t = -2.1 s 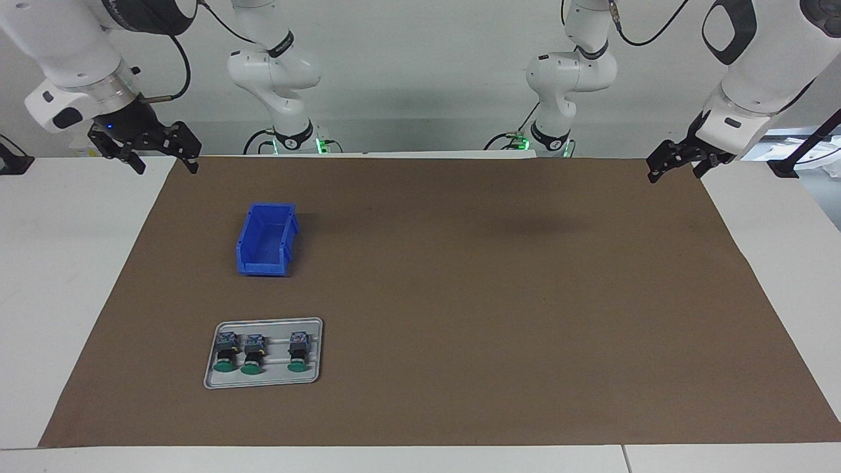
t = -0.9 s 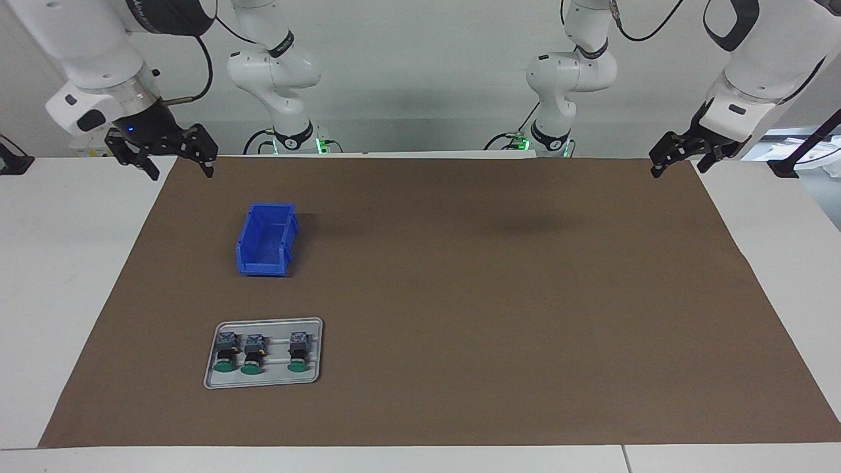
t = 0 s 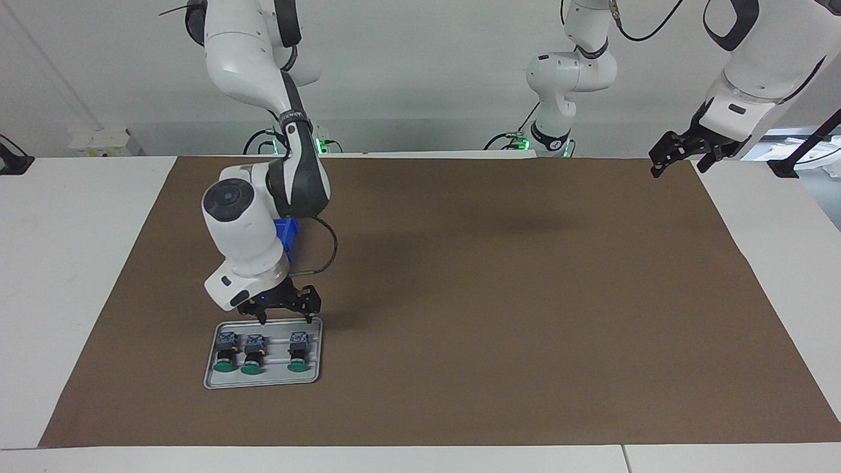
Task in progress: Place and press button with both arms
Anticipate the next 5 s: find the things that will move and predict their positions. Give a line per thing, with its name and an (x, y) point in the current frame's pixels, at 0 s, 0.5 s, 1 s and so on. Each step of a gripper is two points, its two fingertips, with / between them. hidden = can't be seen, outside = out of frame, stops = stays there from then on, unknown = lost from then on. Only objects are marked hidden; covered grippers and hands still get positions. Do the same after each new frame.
green-capped push button: (298, 351) (298, 351) (298, 351) (298, 346) (328, 321) (385, 291) (421, 271) (434, 267) stops
robot's right gripper: (265, 321)/(308, 320) (276, 337)/(312, 336) (284, 344)/(312, 343) (289, 341)/(307, 340) (322, 309)/(340, 312) (393, 274)/(407, 282) (425, 260)/(433, 272) (439, 261)/(440, 275) (443, 264)/(443, 277) (448, 255)/(451, 282) (372, 221)/(382, 255)

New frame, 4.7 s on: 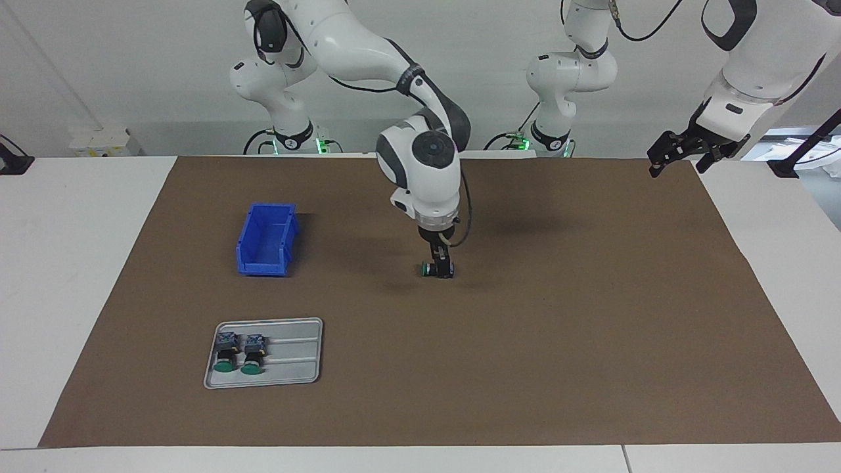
robot's left gripper: (656, 173)/(700, 168) (655, 176)/(695, 166) (624, 188)/(656, 169) (569, 217)/(591, 190) (510, 250)/(521, 218) (467, 261)/(474, 229) (442, 273)/(447, 242) (434, 282)/(437, 251) (431, 285)/(433, 255) (430, 280)/(431, 263) (430, 278)/(431, 267)
robot's right gripper: (434, 242)/(441, 274) (332, 216)/(348, 247) (219, 217)/(254, 233) (166, 219)/(211, 225) (162, 198)/(207, 203) (157, 194)/(203, 198) (161, 189)/(207, 192) (158, 182)/(205, 185) stops

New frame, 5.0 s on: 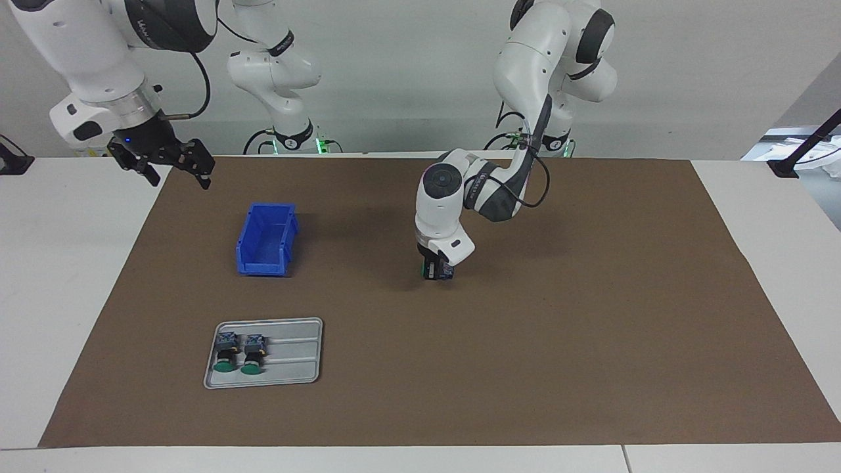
green-capped push button: (438, 269) (445, 271) (473, 262) (482, 258) (481, 258) (479, 258) (478, 259) (485, 259) (485, 260) (480, 261) (472, 261)
robot's left gripper: (430, 278)/(431, 267) (435, 280)/(435, 269) (466, 270)/(466, 259) (475, 266)/(475, 254) (478, 269)/(476, 258) (476, 268)/(475, 257) (471, 267)/(469, 256) (483, 265)/(480, 254) (483, 261)/(480, 250) (477, 267)/(474, 257) (469, 267)/(466, 257)

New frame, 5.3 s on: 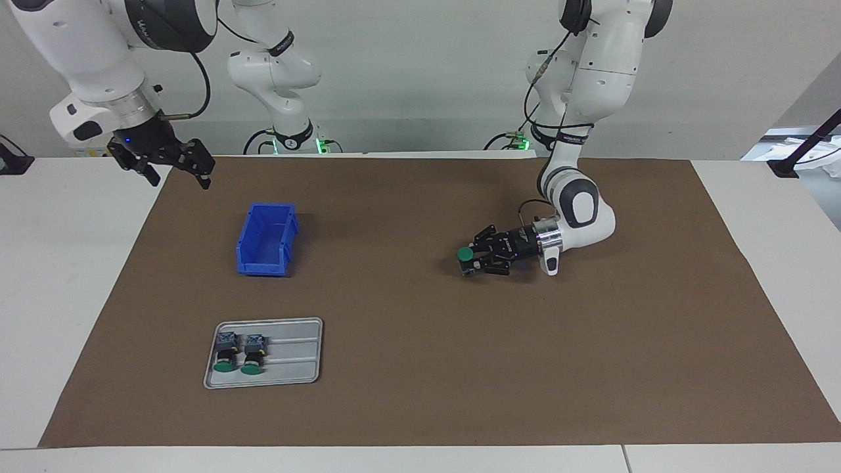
robot's left gripper: (465, 266)/(462, 256) (463, 267)/(460, 257) (464, 268)/(460, 258) (463, 268)/(459, 258) (463, 269)/(460, 259) (472, 278)/(463, 252) (475, 278)/(465, 250) (486, 272)/(479, 244) (505, 263)/(500, 235) (527, 258)/(526, 232) (535, 257)/(541, 233)

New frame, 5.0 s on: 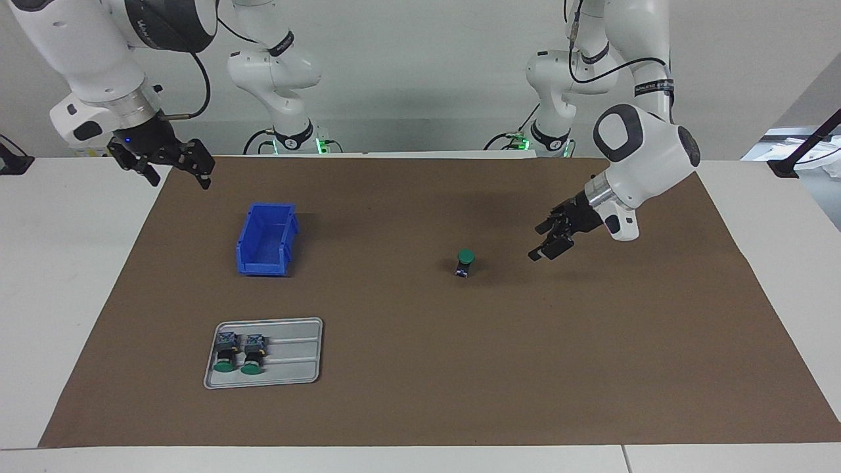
robot's left gripper: (534, 257)/(539, 233) (538, 253)/(558, 234) (528, 242)/(558, 230) (514, 233)/(532, 229) (487, 242)/(494, 241) (477, 259)/(477, 259) stops

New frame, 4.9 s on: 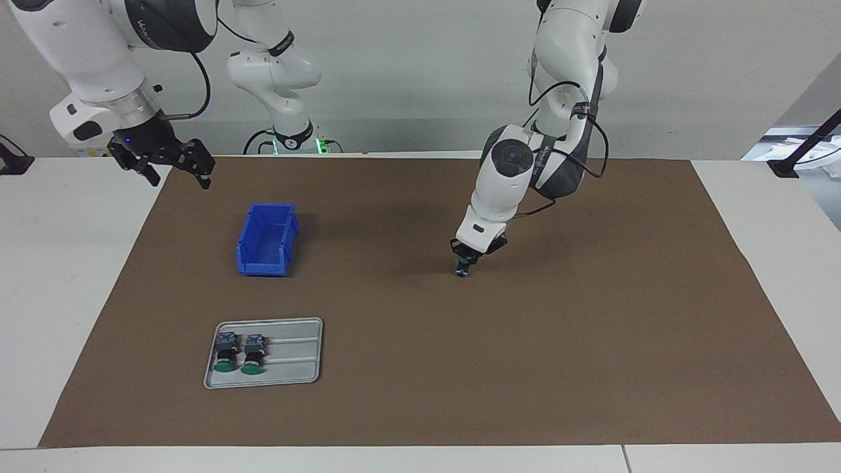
robot's left gripper: (472, 262)/(473, 262) (484, 260)/(501, 256) (533, 251)/(569, 243) (613, 226)/(651, 221) (642, 196)/(682, 192) (657, 174)/(699, 169) stops
robot's right gripper: (158, 182)/(205, 185) (158, 182)/(205, 185) (158, 182)/(205, 185) (162, 181)/(209, 183) (272, 194)/(317, 200) (409, 239)/(447, 253) (456, 255)/(491, 268) (454, 258)/(488, 270) (448, 254)/(481, 266) (449, 253)/(483, 265) (454, 261)/(475, 269)

